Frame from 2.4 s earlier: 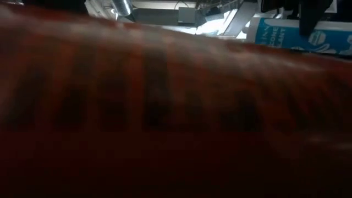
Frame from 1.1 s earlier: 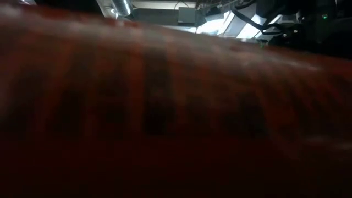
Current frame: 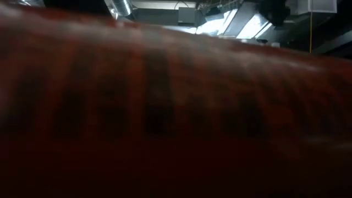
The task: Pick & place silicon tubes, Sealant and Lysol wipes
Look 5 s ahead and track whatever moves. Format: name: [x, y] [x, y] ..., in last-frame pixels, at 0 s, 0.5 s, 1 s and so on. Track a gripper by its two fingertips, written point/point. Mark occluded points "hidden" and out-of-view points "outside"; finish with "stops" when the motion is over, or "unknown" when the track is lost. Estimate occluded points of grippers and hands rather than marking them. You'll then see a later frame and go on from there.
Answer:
orange Gorilla sealant tube: [176, 118] [176, 118] [176, 118] [176, 118] [176, 118] [176, 118] [198, 121] [225, 125] [252, 128] [260, 129] [263, 129]
robot's left gripper: [110, 26]/[110, 25] [119, 30]/[119, 29] outside outside outside outside outside [80, 67]/[80, 67] outside outside outside
robot's right gripper: outside/[256, 5] outside outside outside outside outside outside/[301, 14] outside/[301, 24] outside/[300, 28] stops

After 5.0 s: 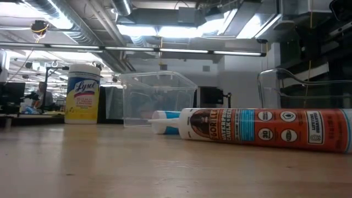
robot's left gripper: outside [101, 6]/[101, 6] [93, 29]/[93, 29] [89, 41]/[89, 41] stops
robot's right gripper: outside/[300, 28] outside/[291, 15] outside/[285, 4] outside [249, 4]/[246, 33] [228, 8]/[224, 39] [228, 18]/[221, 52] [216, 26]/[203, 48] [206, 81]/[197, 85] [207, 93]/[197, 93] [210, 105]/[202, 102]

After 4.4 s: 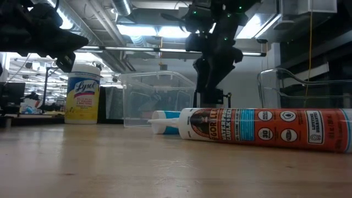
orange Gorilla sealant tube: [263, 129] [263, 129] [263, 129] [261, 129] [257, 130] [252, 132] [246, 133] [231, 136] [212, 137] [192, 137] [203, 137]
blue silicone tube: [192, 123] [192, 123] [192, 123] [192, 123] [192, 115] [192, 105] [191, 96] [202, 75] [217, 64] [231, 52] [258, 55]
robot's right gripper: [208, 92]/[199, 94] [206, 99]/[199, 98] [219, 112]/[205, 110] [217, 129]/[202, 124] [214, 131]/[204, 128] [212, 125]/[203, 123] [211, 101]/[202, 102] [218, 75]/[215, 83] [227, 66]/[226, 77] [244, 49]/[243, 60] [275, 30]/[272, 40]

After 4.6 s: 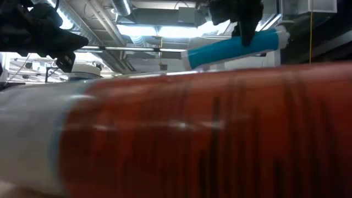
orange Gorilla sealant tube: [191, 137] [207, 137] [222, 136] [235, 135] [240, 134] [241, 134] [239, 134] [235, 135] [232, 135] [226, 137] [219, 139]
blue silicone tube: [235, 48] [264, 56] [293, 64] [316, 72] [316, 74] [323, 86] hidden hidden hidden hidden hidden
clear bin with curved rim: hidden hidden hidden [311, 105] [311, 105] [311, 105] [310, 105] [307, 106] [304, 107] stops
robot's right gripper: [250, 45]/[248, 56] [284, 30]/[281, 40] [342, 50]/[337, 61] outside outside outside outside outside outside/[346, 121] [322, 75]/[318, 89] [309, 75]/[304, 79]

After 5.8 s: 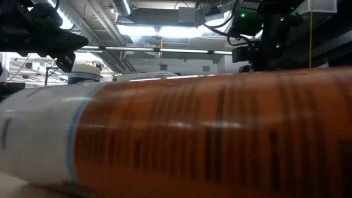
orange Gorilla sealant tube: [195, 139] [189, 135] [183, 131] [179, 128] stops
robot's right gripper: [256, 106]/[256, 106] [255, 108]/[255, 108] [272, 113]/[272, 113] [276, 108]/[276, 108] [265, 94]/[266, 94] [285, 55]/[285, 56] [334, 40]/[333, 42] [308, 12]/[306, 14] [287, 46]/[285, 47] [281, 52]/[280, 53] [281, 52]/[280, 53]

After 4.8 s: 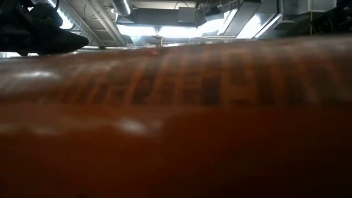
robot's left gripper: [88, 43]/[87, 42] [86, 27]/[86, 26] [85, 20]/[84, 18] [91, 6]/[90, 6] outside outside outside outside outside outside [112, 58]/outside

